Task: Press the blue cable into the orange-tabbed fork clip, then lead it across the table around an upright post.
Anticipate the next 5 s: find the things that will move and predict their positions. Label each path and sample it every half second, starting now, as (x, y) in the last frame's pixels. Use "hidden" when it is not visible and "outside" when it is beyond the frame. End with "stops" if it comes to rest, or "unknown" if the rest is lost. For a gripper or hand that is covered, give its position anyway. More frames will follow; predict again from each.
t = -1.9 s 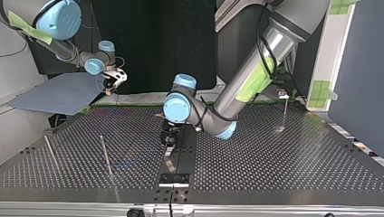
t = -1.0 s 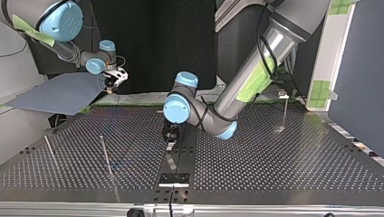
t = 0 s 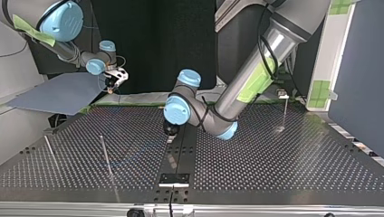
blue cable: (133, 153) (130, 149) (127, 143) (124, 137) (122, 131) stops
robot's left gripper: (169, 137) (163, 136) (166, 136) (162, 131) (156, 129) (152, 137) (143, 143) (132, 141) (119, 141) (126, 136) (130, 137)

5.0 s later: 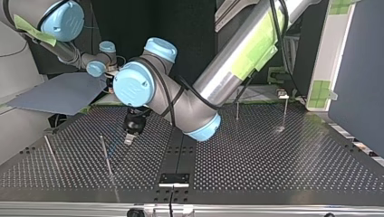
robot's left gripper: (130, 137) (127, 134) (125, 130) (121, 125) (123, 125) (119, 122) (127, 122) (134, 124) (134, 124) (135, 125) (133, 129)

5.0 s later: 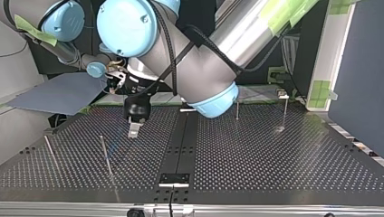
robot's left gripper: (133, 129) (138, 131) (146, 128) (155, 121) (164, 112) (174, 103) (189, 94) (205, 79) (211, 65) (203, 72) (211, 77)

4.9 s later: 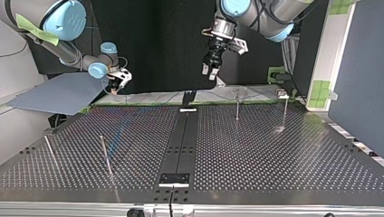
robot's left gripper: (209, 76) (219, 82) (223, 83) (228, 85) (227, 82) (229, 81) (228, 78) stops

